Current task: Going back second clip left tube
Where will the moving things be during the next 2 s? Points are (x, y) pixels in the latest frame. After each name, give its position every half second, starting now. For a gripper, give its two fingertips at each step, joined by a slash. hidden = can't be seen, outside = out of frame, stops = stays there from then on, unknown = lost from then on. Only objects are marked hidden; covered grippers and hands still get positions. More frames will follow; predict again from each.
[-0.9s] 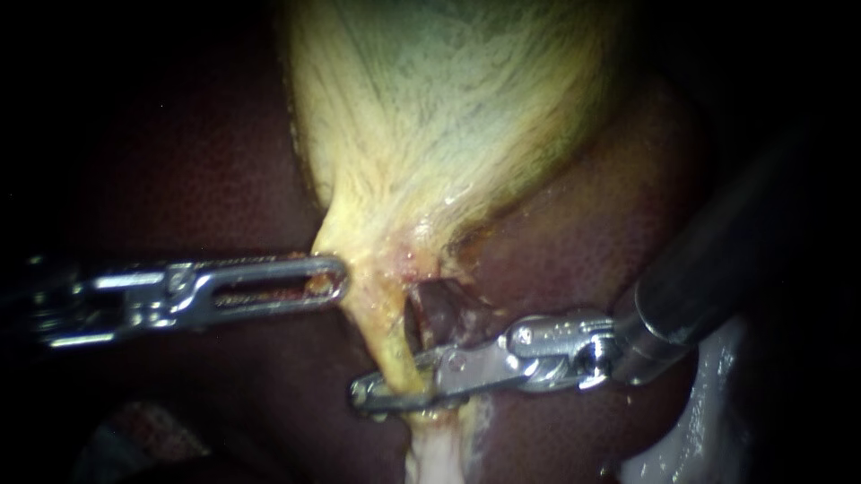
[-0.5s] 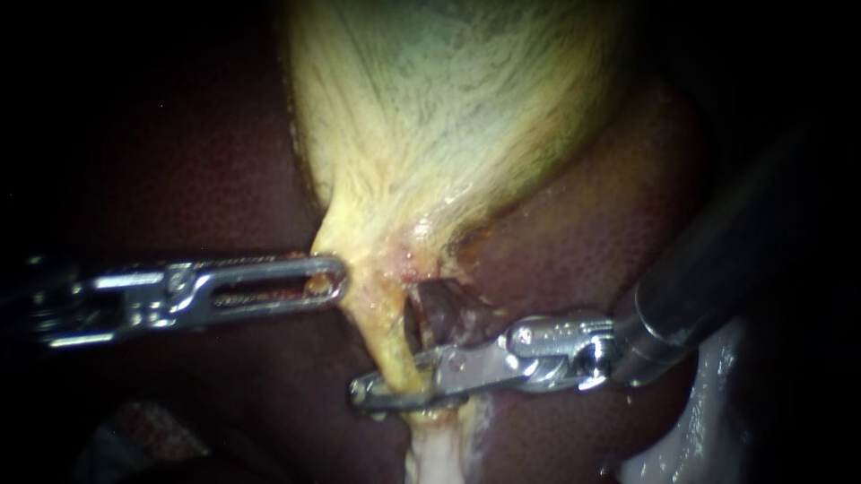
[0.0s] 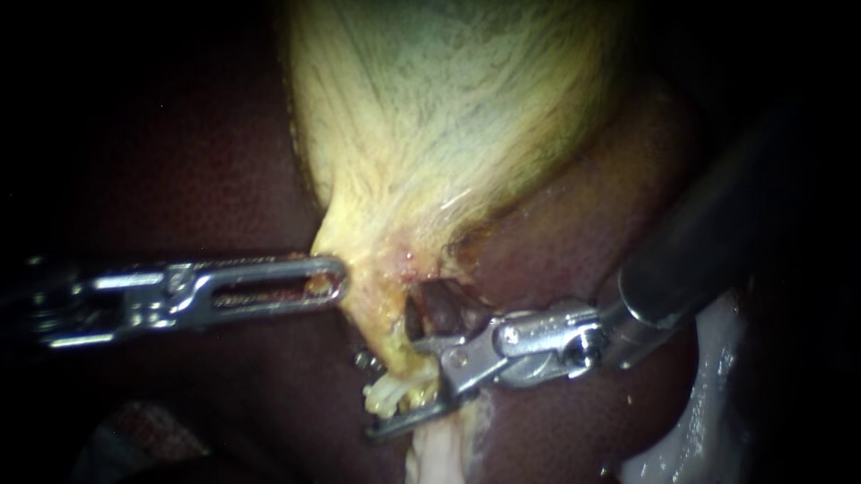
left gripper: (347, 278)/(342, 284) (344, 280)/(339, 285) (346, 280)/(340, 285) (357, 284)/(351, 289) (396, 277)/(390, 282)
right gripper: (359, 360)/(371, 434) (400, 343)/(410, 423) (482, 297)/(494, 382) (502, 278)/(514, 364) (510, 280)/(523, 364)

